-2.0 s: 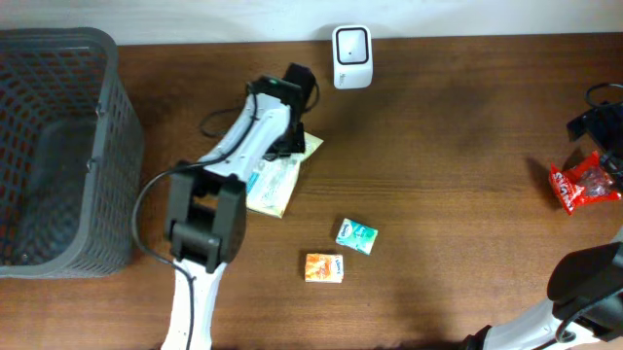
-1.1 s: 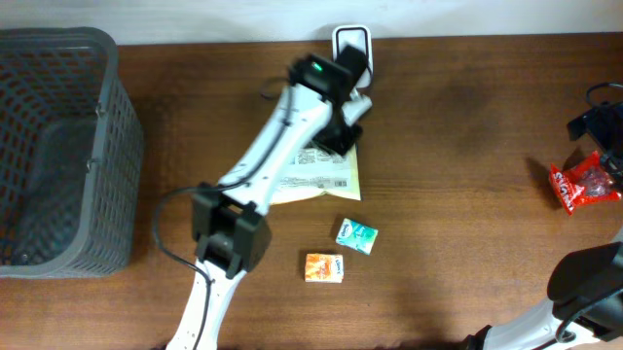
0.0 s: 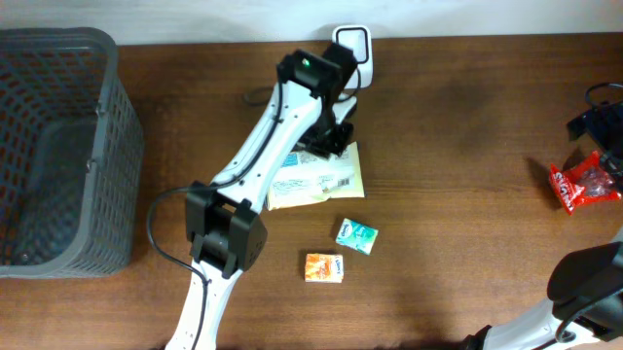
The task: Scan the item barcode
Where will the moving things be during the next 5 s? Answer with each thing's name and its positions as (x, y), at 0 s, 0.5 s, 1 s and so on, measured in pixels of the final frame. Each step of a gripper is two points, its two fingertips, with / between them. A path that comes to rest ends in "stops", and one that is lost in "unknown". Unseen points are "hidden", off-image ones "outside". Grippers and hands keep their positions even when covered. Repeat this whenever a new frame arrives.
yellow snack bag: (312, 176) (312, 176) (312, 176) (330, 176) (297, 151) (280, 131) (277, 127) (207, 98) (259, 134) (318, 169) (318, 169)
robot's left gripper: (328, 158)/(328, 158) (252, 149)/(297, 156) (255, 184)/(293, 179) (291, 174)/(296, 173) (274, 140)/(274, 140) (233, 91)/(233, 91) (324, 141)/(324, 141) (213, 85)/(213, 85) (300, 139)/(300, 139) (344, 156)/(386, 163) (256, 92)/(306, 98)

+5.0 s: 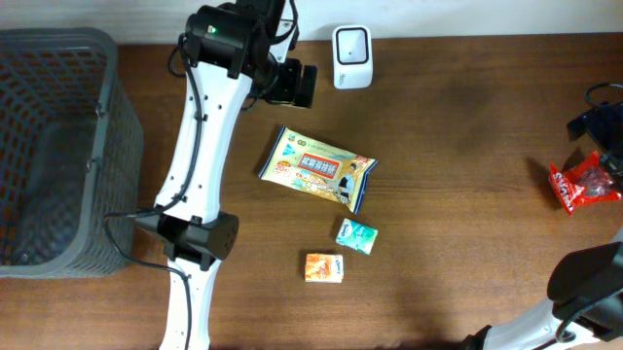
yellow snack bag: (318, 169) (318, 169) (318, 169) (318, 169) (318, 169) (315, 168) (345, 130) (361, 140) (360, 133) (363, 104) (367, 68)
robot's left gripper: (258, 92)/(309, 98) (250, 99)/(300, 106) (220, 97)/(270, 94) (193, 96)/(243, 87) (193, 97)/(243, 87) (193, 97)/(243, 88) stops
robot's right gripper: (574, 140)/(609, 184) (541, 113)/(570, 157) (374, 102)/(416, 98) (323, 158)/(348, 134) (306, 191)/(322, 162) (314, 179)/(318, 171) (329, 123)/(329, 123) (336, 131)/(367, 120) (357, 149)/(376, 145) (367, 123)/(367, 123) (379, 50)/(380, 50)

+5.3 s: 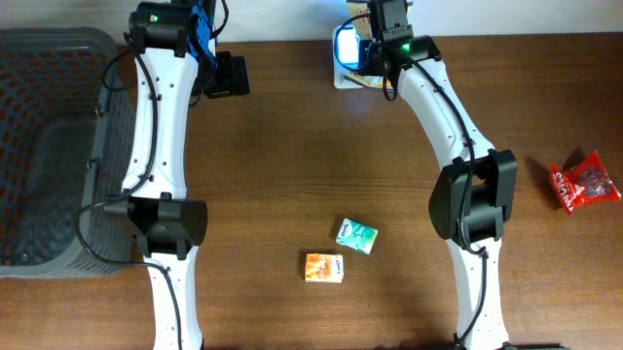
yellow snack bag: (370, 47) (466, 100) (561, 153) (571, 152) (567, 144) (565, 137) stops
teal tissue pack: (356, 236) (356, 236) (356, 236) (356, 236) (356, 236) (356, 236) (366, 231) (374, 220) stops
robot's left gripper: (190, 100)/(240, 91) (190, 103)/(240, 95) (231, 106)/(280, 102) (247, 110)/(296, 110) (308, 179)/(350, 190) (341, 228)/(369, 242) (353, 227)/(367, 234) (350, 194)/(352, 195) (322, 174)/(346, 185) (288, 164)/(330, 177) (253, 152)/(296, 156)
robot's right gripper: (377, 58)/(378, 58) (424, 60)/(424, 60) (583, 160)/(583, 160) (580, 146)/(614, 183) (541, 91)/(568, 131) (518, 94)/(553, 128) stops

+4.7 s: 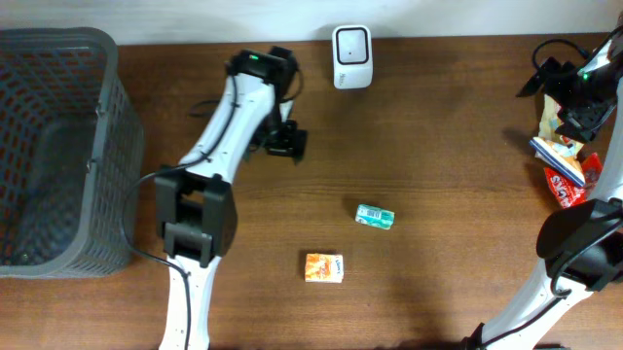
orange tissue pack: (324, 268) (324, 268) (324, 268) (324, 268) (324, 268) (312, 222) (299, 173) (296, 144) (303, 133) (303, 120) (302, 116)
robot's left gripper: (250, 160)/(295, 164) (238, 147)/(283, 150) (258, 168)/(301, 174) (253, 176)/(299, 185) (297, 266)/(323, 273) (316, 266)/(316, 266) (293, 203)/(293, 203) (280, 119)/(280, 119) (292, 135)/(295, 136) (288, 143)/(295, 145) (307, 106)/(307, 106)

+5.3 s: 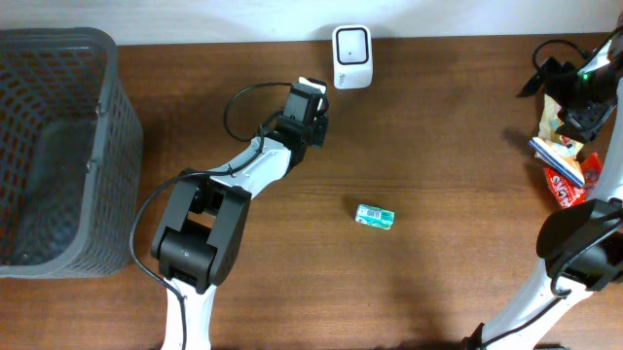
teal tissue pack: (375, 217) (375, 217) (375, 217) (375, 217) (375, 217) (376, 216) (376, 216) (376, 216) (376, 216) (378, 226) (392, 168)
robot's left gripper: (309, 117)/(309, 117) (300, 139)/(300, 139) (293, 116)/(296, 117) (261, 150)/(306, 164) (344, 208)/(384, 212) (355, 220)/(395, 214) (362, 233)/(398, 207) (333, 182)/(362, 203) (358, 198)/(349, 229) (372, 216)/(365, 230) (381, 165)/(382, 166)
robot's right gripper: (519, 95)/(555, 129) (519, 95)/(555, 129) (519, 95)/(555, 129) (514, 91)/(548, 125) (464, 108)/(504, 129) stops

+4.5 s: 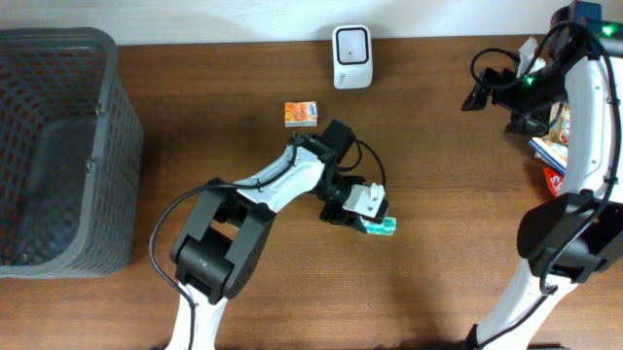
teal tissue pack: (378, 226) (392, 168) (337, 107) (341, 109) (342, 110) (329, 102) (314, 96) (305, 92) (306, 91) (359, 44) (364, 41)
robot's left gripper: (372, 216)/(365, 230) (381, 165)/(382, 166) (331, 111)/(331, 110) (335, 111)/(336, 110) (335, 110)/(335, 109) (321, 102)/(321, 100) (300, 93)/(300, 92) (300, 93)/(300, 91) (300, 93)/(300, 91) (292, 114)/(298, 67) (269, 145)/(305, 122)
robot's right gripper: (464, 108)/(504, 129) (464, 108)/(504, 129) (464, 108)/(504, 129) (464, 108)/(504, 129) (462, 95)/(502, 111) (370, 99)/(398, 76) (325, 120)/(329, 90) (312, 114)/(316, 83) (315, 101)/(317, 89) (363, 59)/(364, 58) (368, 56)/(369, 57)

